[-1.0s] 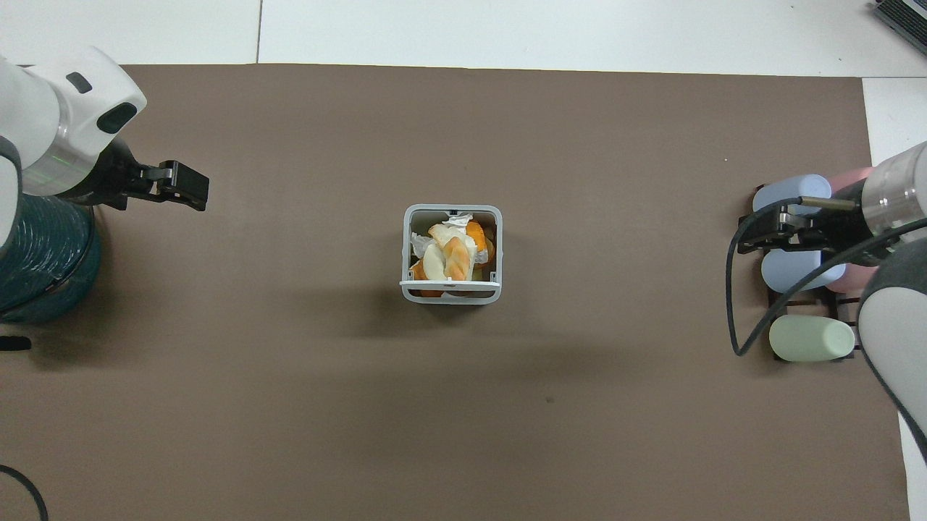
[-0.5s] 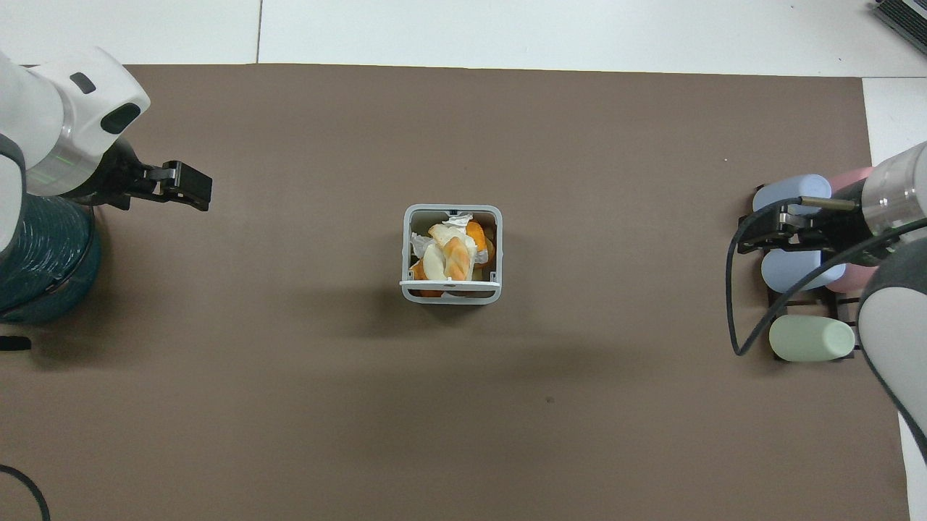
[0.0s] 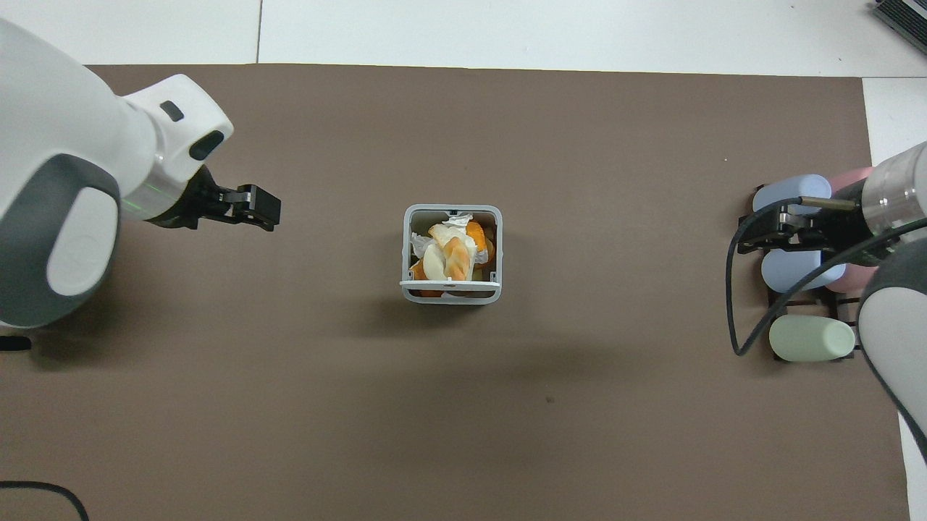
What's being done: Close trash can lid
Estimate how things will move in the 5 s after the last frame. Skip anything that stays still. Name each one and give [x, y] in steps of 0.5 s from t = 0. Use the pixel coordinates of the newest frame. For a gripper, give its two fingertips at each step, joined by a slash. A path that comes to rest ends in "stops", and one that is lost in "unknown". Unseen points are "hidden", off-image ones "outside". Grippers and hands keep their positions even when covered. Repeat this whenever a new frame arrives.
white trash can lid: [452, 288] [452, 288] [452, 288] [452, 288] [452, 274] [452, 260] stops
left gripper: [280, 204]/[274, 227] [393, 293]/[393, 310] [460, 328]/[460, 343] [481, 314]/[482, 326] [483, 266]/[486, 278] [474, 223]/[480, 235] [477, 204]/[482, 216] [478, 204]/[483, 216] [478, 203]/[483, 215] [419, 168]/[422, 182] [305, 156]/[305, 173]

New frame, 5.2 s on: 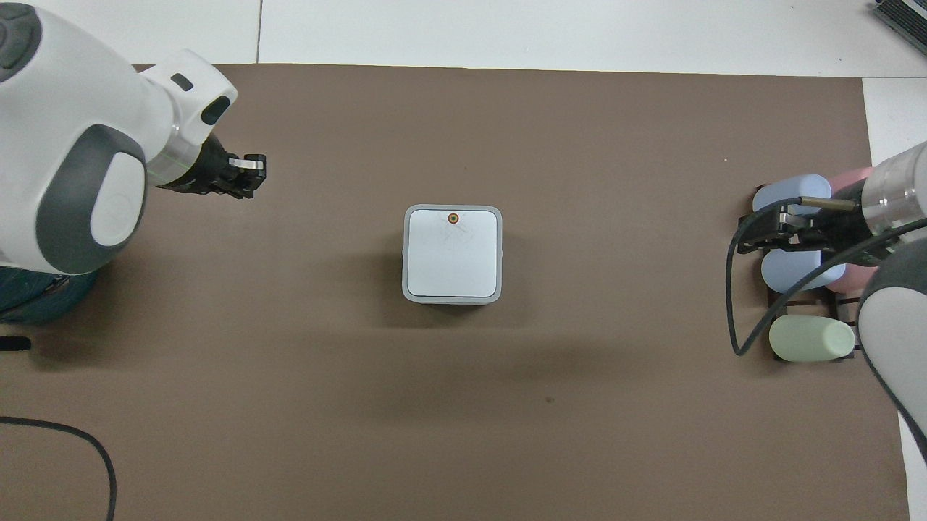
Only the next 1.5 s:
left gripper: [265, 159]/[264, 177] [171, 172]/[173, 199] [164, 174]/[166, 199] [165, 175]/[165, 200]

